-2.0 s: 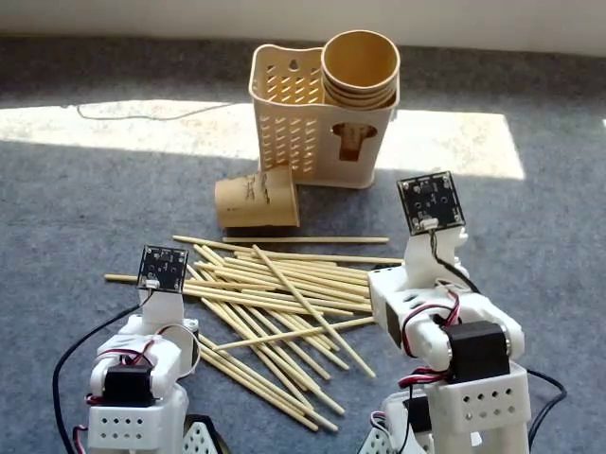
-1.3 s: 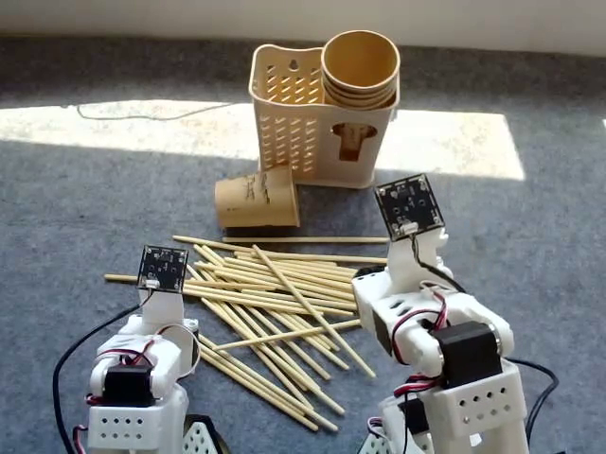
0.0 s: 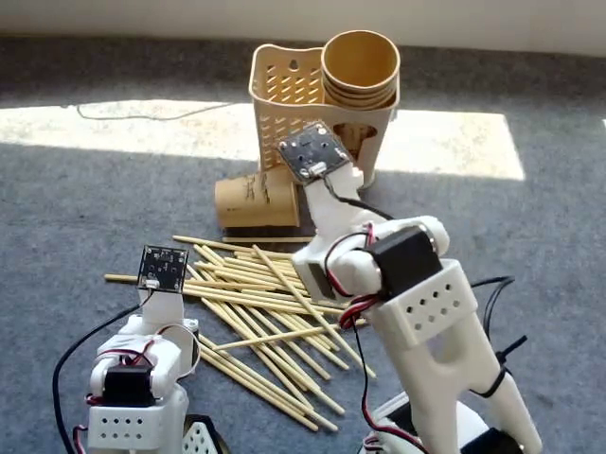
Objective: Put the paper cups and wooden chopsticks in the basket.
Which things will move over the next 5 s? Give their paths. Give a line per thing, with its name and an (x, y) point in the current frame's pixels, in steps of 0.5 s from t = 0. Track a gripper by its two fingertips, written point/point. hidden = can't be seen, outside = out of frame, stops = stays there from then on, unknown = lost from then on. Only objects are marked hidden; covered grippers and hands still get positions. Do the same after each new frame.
brown paper cup: (258, 200) (258, 200) (258, 200) (258, 201) (250, 184) (246, 177) (249, 188) (329, 91) (400, 58) stops
right gripper: (316, 238)/(339, 225) (275, 214)/(298, 196) (280, 201)/(308, 192) (282, 202)/(304, 196) (270, 199)/(279, 195) (268, 195)/(277, 189) (272, 208)/(281, 201) (357, 135)/(367, 129) (418, 111)/(429, 105) stops

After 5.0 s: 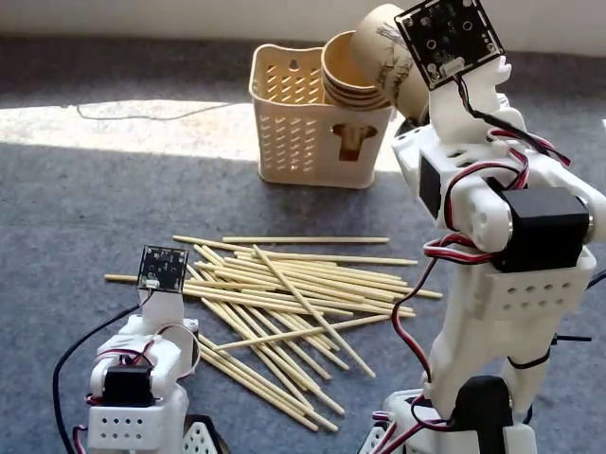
brown paper cup: (400, 61) (395, 45) (395, 56) (393, 57) (392, 58) (393, 55) (394, 50) (396, 44) (401, 26) (401, 36) (395, 43)
right gripper: (418, 112)/(429, 106) (417, 90)/(427, 82) (417, 96)/(426, 88) (415, 96)/(425, 89) (415, 97)/(424, 90) (416, 95)/(425, 87) (420, 89)/(428, 80) (423, 82)/(431, 73) (430, 61)/(437, 52) (431, 66)/(437, 57) (419, 69)/(426, 60)

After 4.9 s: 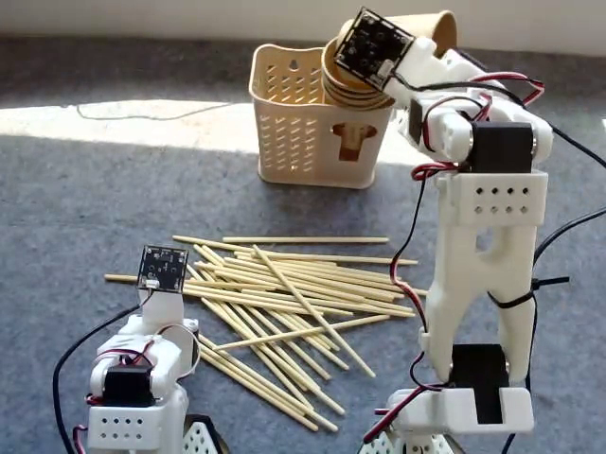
brown paper cup: (398, 44) (385, 39) (374, 34) (374, 33) (382, 39) (373, 38) (363, 58) (361, 70) stops
right gripper: (424, 71)/(431, 61) (400, 60)/(408, 52) (382, 42)/(392, 35) (376, 29)/(387, 24) (375, 44)/(386, 39) (388, 29)/(398, 25) (378, 45)/(396, 39) (369, 69)/(396, 60) (373, 89)/(401, 79) (365, 116)/(394, 104) (372, 182)/(400, 170)

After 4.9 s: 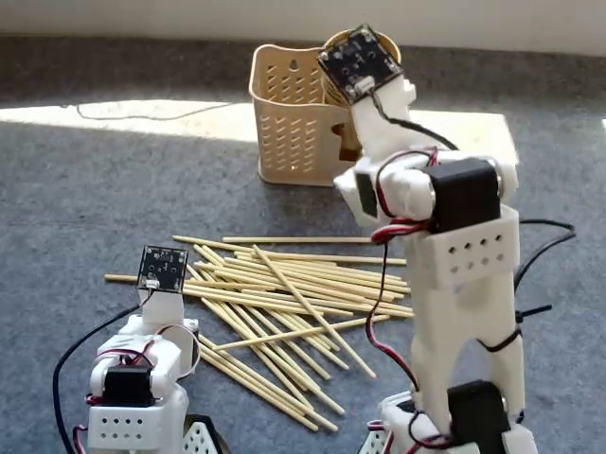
left gripper: (167, 326)/(174, 326) (167, 326)/(174, 326) (167, 326)/(174, 326) (167, 326)/(174, 326) (141, 306)/(149, 306) (78, 256)/(86, 254) (71, 254)/(80, 253) (95, 291)/(114, 293) (98, 300)/(126, 303) (83, 287)/(116, 291) (94, 280)/(131, 288)
right gripper: (373, 167)/(402, 154) (369, 242)/(391, 232) (365, 297)/(380, 289) (365, 316)/(376, 311) (369, 322)/(379, 317) (369, 315)/(378, 311) (369, 312)/(378, 308) (369, 310)/(378, 307) (369, 309)/(378, 305) (369, 309)/(378, 305) (376, 307)/(384, 303)

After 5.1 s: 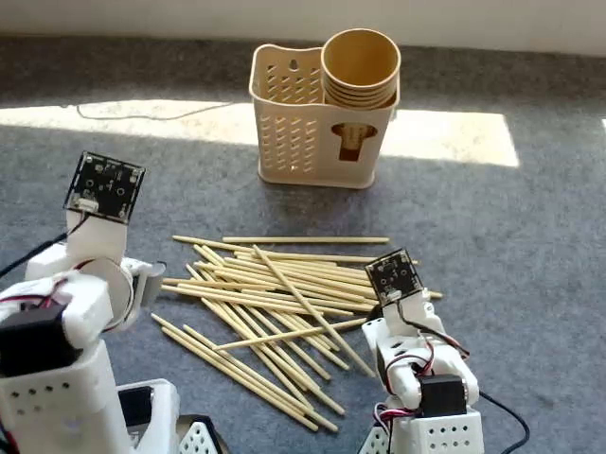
wooden chopstick: (314, 310) (314, 310) (314, 310) (314, 310) (313, 307) (298, 279) (308, 277) (304, 283) (295, 274) (295, 268) (290, 282)
wooden chopstick: (190, 282) (190, 282) (190, 282) (190, 282) (190, 279) (192, 252) stops
wooden chopstick: (301, 332) (301, 332) (301, 332) (301, 332) (301, 331) (302, 333) (304, 342) stops
left gripper: (100, 279)/(138, 288) (135, 253)/(172, 274) (202, 251)/(235, 284) (250, 251)/(263, 295) (271, 255)/(274, 299) (271, 273)/(274, 287) (269, 272)/(275, 290) (263, 266)/(279, 295) (267, 272)/(276, 288) (267, 273)/(276, 286) (263, 267)/(281, 294)
right gripper: (378, 306)/(386, 303) (378, 306)/(386, 303) (390, 295)/(399, 292) (414, 287)/(423, 286) (426, 283)/(434, 282) stops

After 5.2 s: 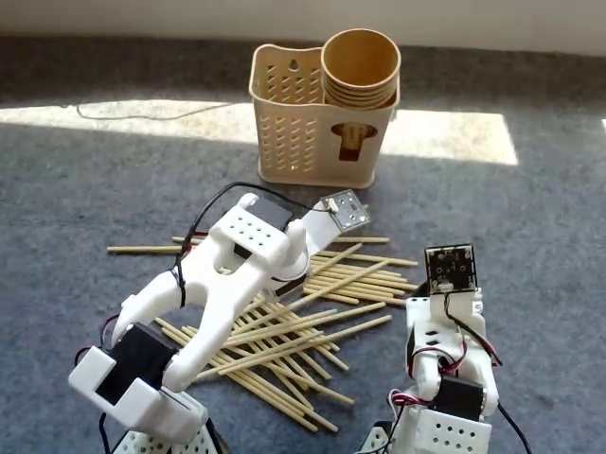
wooden chopstick: (288, 288) (289, 291) (290, 293) (289, 242) (285, 155) (282, 85) hidden hidden hidden hidden hidden
left gripper: (260, 265)/(283, 298) (267, 277)/(283, 300) (275, 288)/(282, 301) (273, 248)/(278, 255) (266, 171)/(272, 177) (264, 89)/(271, 93) (271, 3)/(282, 5) (247, 4)/(257, 4) (244, 26)/(255, 26) (233, 62)/(246, 63) (223, 99)/(236, 101)

